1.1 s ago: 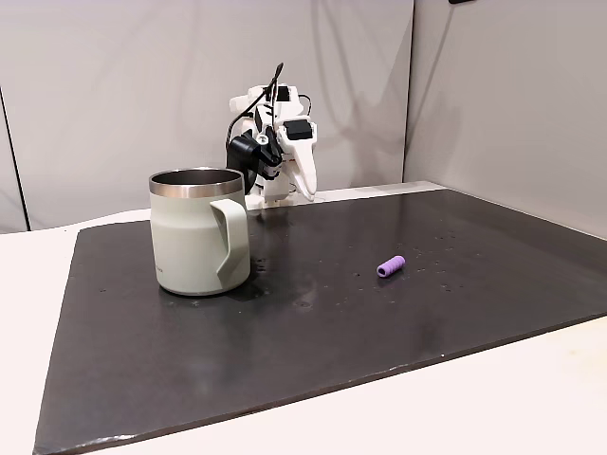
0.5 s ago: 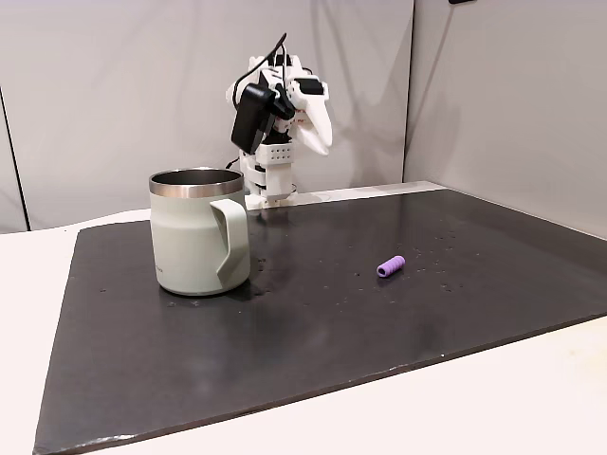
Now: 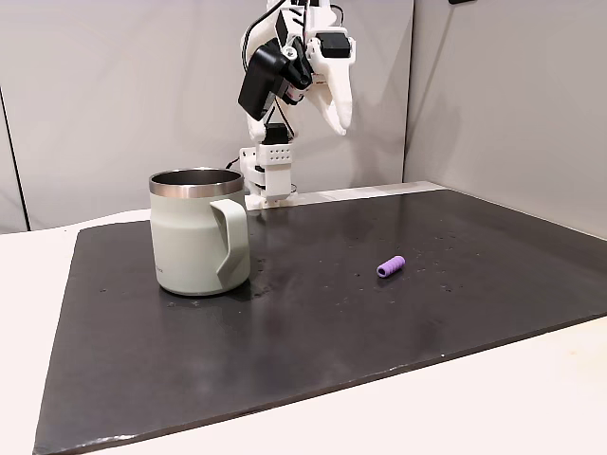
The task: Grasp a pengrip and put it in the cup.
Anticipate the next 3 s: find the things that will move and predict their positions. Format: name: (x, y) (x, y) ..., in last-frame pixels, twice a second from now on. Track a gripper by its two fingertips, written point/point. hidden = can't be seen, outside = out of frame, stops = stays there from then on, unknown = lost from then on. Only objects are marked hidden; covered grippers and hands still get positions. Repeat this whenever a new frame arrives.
purple pen grip: (391, 266) (391, 266) (391, 266) (396, 269) (403, 248) (352, 178) (250, 128)
white robot gripper: (346, 127)/(342, 134) (361, 176)/(352, 180) (395, 236)/(379, 233) (403, 271)/(385, 265) (407, 255)/(394, 249) (350, 182)/(344, 177) (241, 128)/(244, 126)

